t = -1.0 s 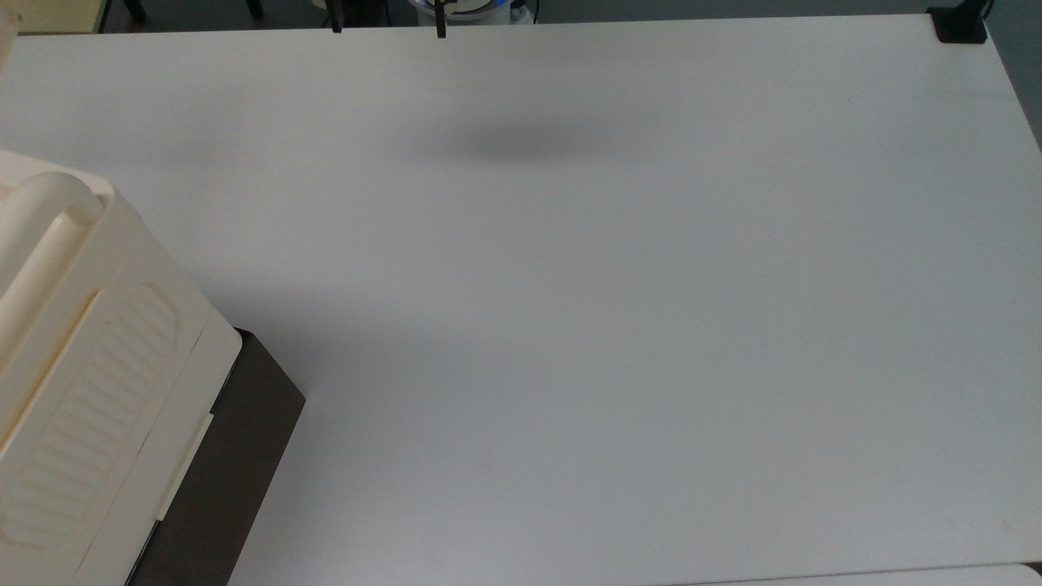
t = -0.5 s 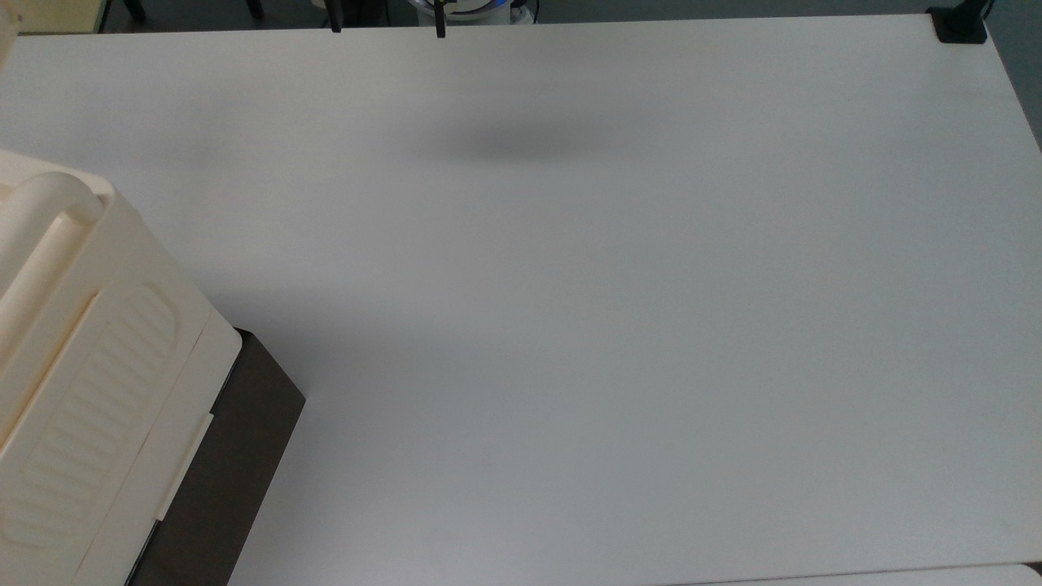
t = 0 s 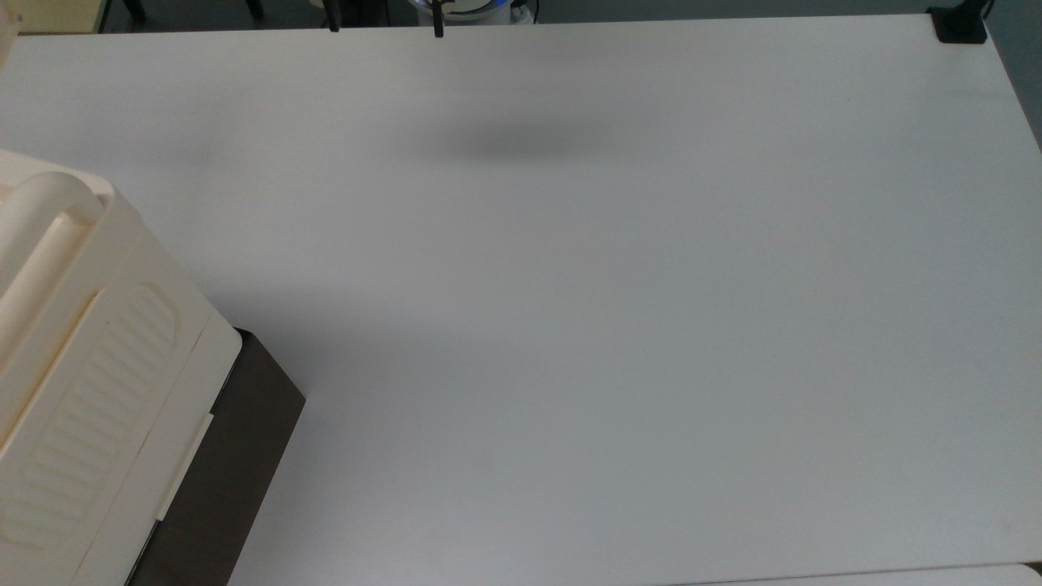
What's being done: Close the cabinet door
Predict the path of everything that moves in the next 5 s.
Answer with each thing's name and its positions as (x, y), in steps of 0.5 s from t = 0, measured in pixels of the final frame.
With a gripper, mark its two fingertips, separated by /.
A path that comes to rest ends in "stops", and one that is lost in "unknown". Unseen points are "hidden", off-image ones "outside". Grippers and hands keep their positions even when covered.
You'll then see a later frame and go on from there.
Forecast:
cream plastic cabinet door: (5, 31) (5, 31) (5, 31) (5, 31) (5, 31) (5, 31) (5, 31) (5, 31) (22, 51) (61, 97) hidden
gripper: (343, 39)/(436, 43) (344, 41)/(431, 43) (285, 25)/(286, 25) outside outside outside outside outside outside (30, 22)/(30, 22) (21, 125)/(22, 125)

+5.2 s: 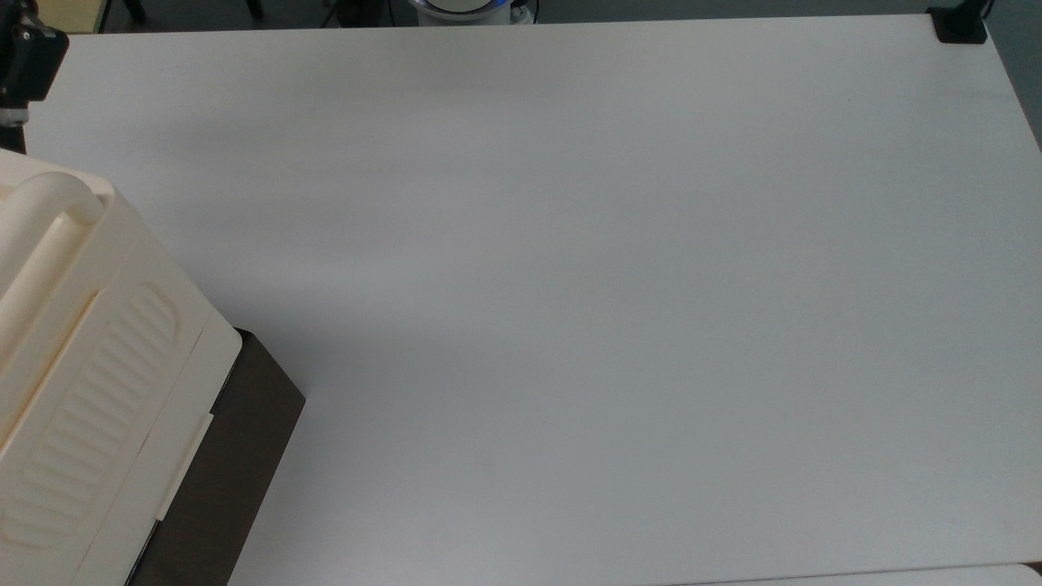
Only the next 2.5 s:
gripper: (11, 164)/(12, 164) (20, 167)/(21, 167) (170, 124)/(171, 124) (286, 68)/(308, 68) (328, 20)/(417, 22) (314, 37)/(407, 44)

